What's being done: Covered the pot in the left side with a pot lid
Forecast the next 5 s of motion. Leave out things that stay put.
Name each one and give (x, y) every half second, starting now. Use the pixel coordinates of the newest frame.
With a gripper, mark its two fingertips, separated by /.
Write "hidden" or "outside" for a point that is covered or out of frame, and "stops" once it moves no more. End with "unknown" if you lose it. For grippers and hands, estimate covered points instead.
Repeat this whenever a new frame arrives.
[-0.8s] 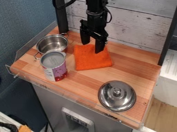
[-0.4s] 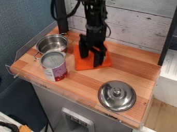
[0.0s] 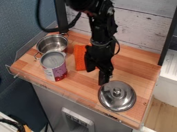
round steel pot lid: (117, 96) (117, 96) (118, 96) (118, 95) (109, 80) (98, 61) (83, 44) (65, 43) (55, 42) (51, 42) (46, 42)
steel pot with two handles: (52, 46) (52, 46) (52, 46) (52, 46) (52, 46) (52, 46) (52, 46) (52, 46) (46, 47) (44, 48) (43, 49)
black robot gripper: (90, 71)/(103, 84) (103, 82)/(115, 97) (111, 88)/(120, 100) (117, 90)/(122, 95) (109, 74)/(114, 78) (97, 54)/(103, 58) (81, 39)/(87, 41) (64, 38)/(69, 40) (54, 37)/(59, 39) (49, 37)/(54, 39) (44, 37)/(49, 38)

